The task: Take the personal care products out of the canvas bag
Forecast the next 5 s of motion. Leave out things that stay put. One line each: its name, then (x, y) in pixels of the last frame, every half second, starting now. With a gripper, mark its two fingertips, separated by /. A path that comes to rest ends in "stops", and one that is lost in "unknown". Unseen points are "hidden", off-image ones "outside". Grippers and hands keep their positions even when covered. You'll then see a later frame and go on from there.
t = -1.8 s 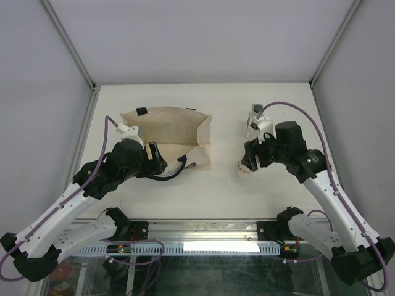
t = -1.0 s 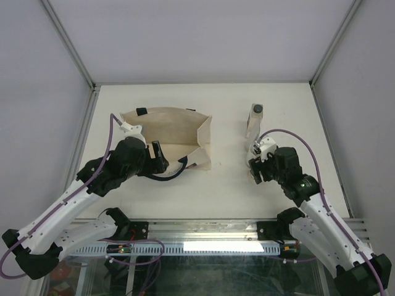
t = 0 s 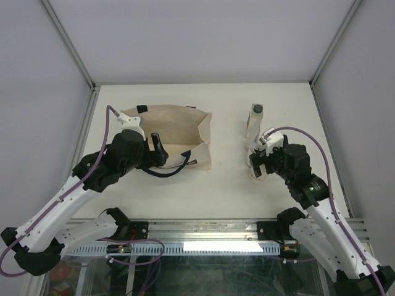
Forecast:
clear amber bottle with white cap: hidden (137, 142) (137, 142) (138, 143) (139, 143) (139, 146) (138, 148) (138, 148) (142, 148) (151, 149) (158, 148)
beige canvas bag with dark handles: (169, 138) (168, 142) (168, 143) (168, 143) (168, 143) (167, 145) (165, 146) (165, 145) stops
robot's left gripper: (147, 156)/(167, 154) (133, 161)/(154, 156) (131, 168)/(149, 159) (120, 155)/(138, 145) (113, 167)/(132, 156) (116, 177)/(131, 167) (121, 180)/(133, 170) (121, 180)/(134, 170) (122, 179)/(135, 168) (123, 178)/(136, 167) (124, 177)/(137, 165)
robot's right gripper: (250, 161)/(270, 148) (230, 124)/(245, 106) (154, 144)/(164, 131) (143, 136)/(155, 134) (135, 142)/(150, 140) (129, 143)/(146, 141) (127, 143)/(147, 139) (131, 141)/(144, 136) (136, 141)/(147, 136) (142, 138)/(153, 134) (147, 133)/(158, 130)

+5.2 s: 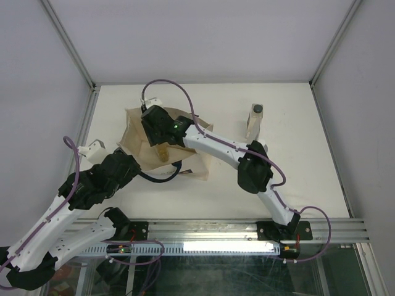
clear amber bottle with white cap: (161, 148) (164, 147) (164, 147) (164, 147) (162, 143) (165, 136) (195, 124) (237, 140) (255, 169) (250, 178) (249, 178)
robot's left gripper: (124, 176)/(137, 165) (124, 176)/(138, 164) (124, 176)/(138, 164) (124, 176)/(138, 164) (123, 176)/(139, 163) (123, 173)/(141, 160) (122, 164)/(143, 152) (122, 159)/(145, 149) (122, 157)/(145, 148) (120, 157)/(144, 148) (119, 154)/(143, 145)
robot's right gripper: (152, 138)/(163, 133) (152, 138)/(166, 130) (151, 136)/(167, 128) (156, 142)/(168, 136) (155, 141)/(165, 136) (158, 126)/(170, 123) (195, 114)/(206, 112) (232, 129)/(243, 121) (247, 176)/(255, 164) (242, 182)/(250, 172) (242, 179)/(251, 170)

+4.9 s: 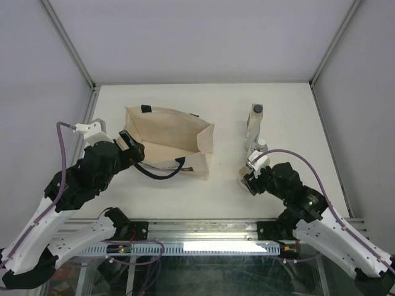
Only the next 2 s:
robot's left gripper: (119, 155)/(142, 145) (120, 154)/(143, 144) (118, 149)/(142, 140) (105, 102)/(134, 96) (78, 68)/(111, 62)
robot's right gripper: (242, 179)/(251, 170) (241, 177)/(254, 165) (239, 163)/(258, 146) (255, 101)/(285, 98) (292, 75)/(326, 82)

